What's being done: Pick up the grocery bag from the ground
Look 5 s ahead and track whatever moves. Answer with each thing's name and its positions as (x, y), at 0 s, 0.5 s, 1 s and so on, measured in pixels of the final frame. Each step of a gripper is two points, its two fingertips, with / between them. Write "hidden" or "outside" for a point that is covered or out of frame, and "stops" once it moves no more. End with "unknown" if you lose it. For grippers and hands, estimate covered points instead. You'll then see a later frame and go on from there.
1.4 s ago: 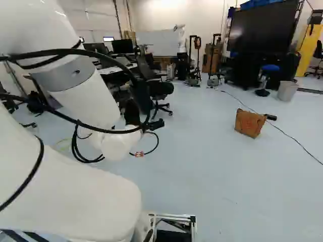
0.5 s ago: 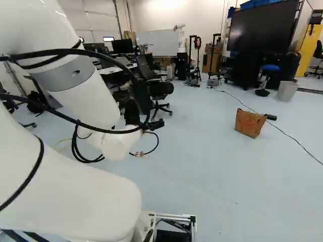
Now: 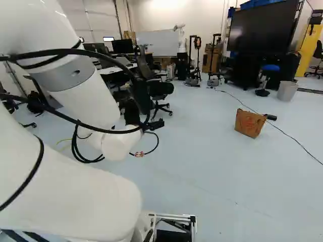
brown paper grocery bag: (250, 124) (239, 124) (229, 124) (218, 124) (200, 124) (183, 125) (179, 130) (175, 136) (171, 143) (167, 150) (162, 158)

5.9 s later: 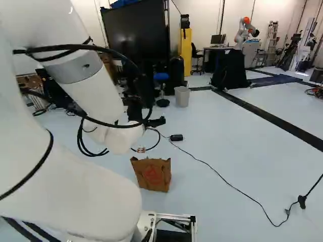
robot's right gripper: (141, 117)/(163, 118) (145, 114)/(165, 114) (148, 121)/(167, 122) (150, 124)/(168, 124) (150, 129)/(167, 130) (150, 136)/(167, 137) (151, 140)/(167, 140) (151, 143)/(168, 144) (152, 144)/(167, 150) (154, 145)/(166, 156) (157, 147)/(164, 161)

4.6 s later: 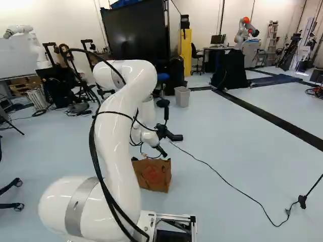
robot's right gripper: (155, 146)/(166, 157) (157, 148)/(163, 162) (159, 150)/(161, 166) (160, 153)/(161, 168) (160, 156)/(161, 171) (160, 159)/(162, 174) (161, 161)/(162, 176) (161, 167)/(162, 170) (161, 168)/(161, 168) (161, 165)/(161, 166) (160, 163)/(161, 164)

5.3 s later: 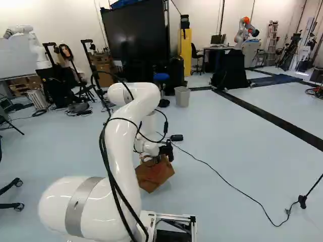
brown paper grocery bag: (153, 173) (152, 171) (151, 170) (150, 168) (149, 167) (148, 166) (148, 166) (147, 165) (146, 166) (144, 167) (142, 167)
robot's right gripper: (160, 162)/(160, 163) (159, 160)/(159, 161) (157, 159)/(157, 159) (156, 157)/(156, 158) (155, 155)/(155, 156) (154, 153)/(154, 154) (153, 151)/(153, 152) (152, 152)/(152, 152) (150, 152)/(150, 153) (149, 153)/(149, 154) (148, 153)/(148, 154)

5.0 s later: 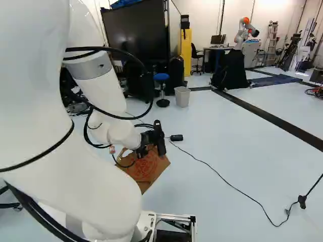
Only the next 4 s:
brown paper grocery bag: (142, 167) (142, 167) (143, 165) (145, 162) (147, 158) (148, 152) (150, 146) (152, 141) (154, 139)
robot's right gripper: (148, 153)/(148, 154) (148, 153)/(148, 154) (148, 150)/(148, 151) (149, 146)/(149, 147) (149, 141)/(150, 141) (150, 133)/(151, 134) (151, 127)/(152, 127) (151, 123)/(152, 123) (151, 120)/(152, 120)

